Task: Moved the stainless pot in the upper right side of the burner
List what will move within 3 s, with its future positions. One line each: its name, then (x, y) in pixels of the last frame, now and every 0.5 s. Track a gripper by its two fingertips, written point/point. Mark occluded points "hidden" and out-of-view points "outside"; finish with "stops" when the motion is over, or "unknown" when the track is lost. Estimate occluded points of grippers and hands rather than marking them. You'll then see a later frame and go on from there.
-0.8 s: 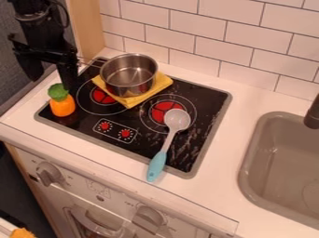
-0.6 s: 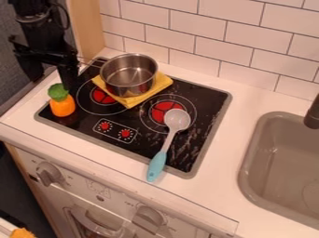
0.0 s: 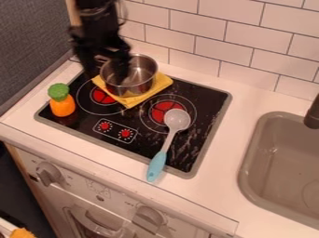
stainless steel pot: (128, 75) (128, 75) (125, 75) (118, 75) (155, 75) (196, 76) (205, 85)
black robot gripper: (91, 76)/(120, 84) (120, 77)/(149, 87) (131, 80)/(150, 90) (134, 82)/(143, 89) (172, 84)/(178, 90) (215, 88)/(220, 93) (223, 97)/(228, 103)

